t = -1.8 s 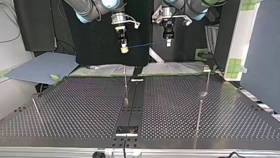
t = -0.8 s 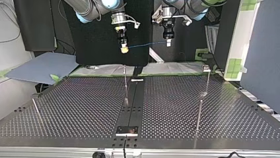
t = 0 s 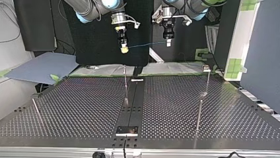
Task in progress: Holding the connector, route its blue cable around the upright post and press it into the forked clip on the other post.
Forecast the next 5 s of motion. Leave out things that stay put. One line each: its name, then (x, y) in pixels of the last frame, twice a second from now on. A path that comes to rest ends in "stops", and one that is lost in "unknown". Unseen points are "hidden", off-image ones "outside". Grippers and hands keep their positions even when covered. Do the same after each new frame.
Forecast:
blue cable with connector: (154, 43) (154, 43) (154, 43) (155, 43) (155, 43) (154, 44) (158, 52) (163, 61) (168, 70) (173, 77) (178, 85)
robot's left gripper: (169, 46) (169, 46) (168, 45) (168, 45) (168, 45) (168, 45) (172, 52) (181, 59) (190, 71) (204, 83) (214, 92)
robot's right gripper: (125, 50) (125, 50) (125, 50) (125, 50) (121, 51) (122, 45) (123, 56) (125, 68) (127, 80) (131, 86) (134, 91)

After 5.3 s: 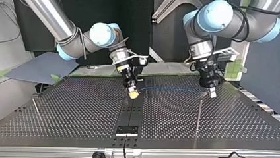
blue cable with connector: (180, 89) (184, 96) (187, 104) (188, 107) (187, 109) (184, 111) (183, 109) (182, 107) (181, 104) (178, 100) (174, 95)
robot's left gripper: (214, 97) (218, 108) (228, 118) (228, 121) (224, 121) (216, 119) (212, 117) (210, 115) stops
robot's right gripper: (135, 94) (134, 100) (134, 104) (137, 106) (136, 106) (136, 102) (142, 92) (144, 89) (145, 81) (144, 74) (140, 69)

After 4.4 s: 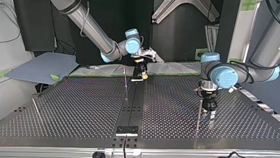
blue cable with connector: (178, 100) (175, 96) (171, 92) (168, 86) (165, 81) (164, 79) (165, 79) (164, 78) (165, 77) (168, 76) (168, 75)
robot's right gripper: (145, 75) (141, 70) (137, 65) (130, 55) (125, 44) (122, 45) (121, 47) (117, 47) (112, 50) (111, 58) (109, 61)

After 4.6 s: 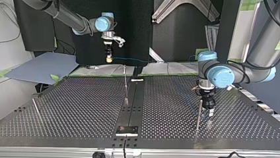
robot's left gripper: (208, 112) (207, 112) (206, 111) (207, 108) (214, 98) (219, 93) (233, 106) (252, 115) (228, 106) (217, 96) (211, 97)

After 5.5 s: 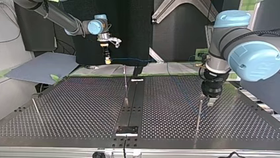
robot's left gripper: (209, 99) (209, 98) (209, 97) (202, 99) (193, 102) (188, 101) (187, 97) (186, 97) (188, 102) (185, 110) (175, 114)

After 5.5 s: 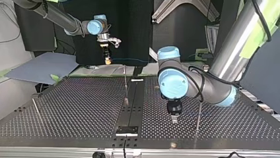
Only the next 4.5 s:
robot's left gripper: (176, 118) (172, 109) (172, 102) (168, 94) (168, 87) (167, 81) (165, 75) (162, 71) (159, 66) (152, 68)

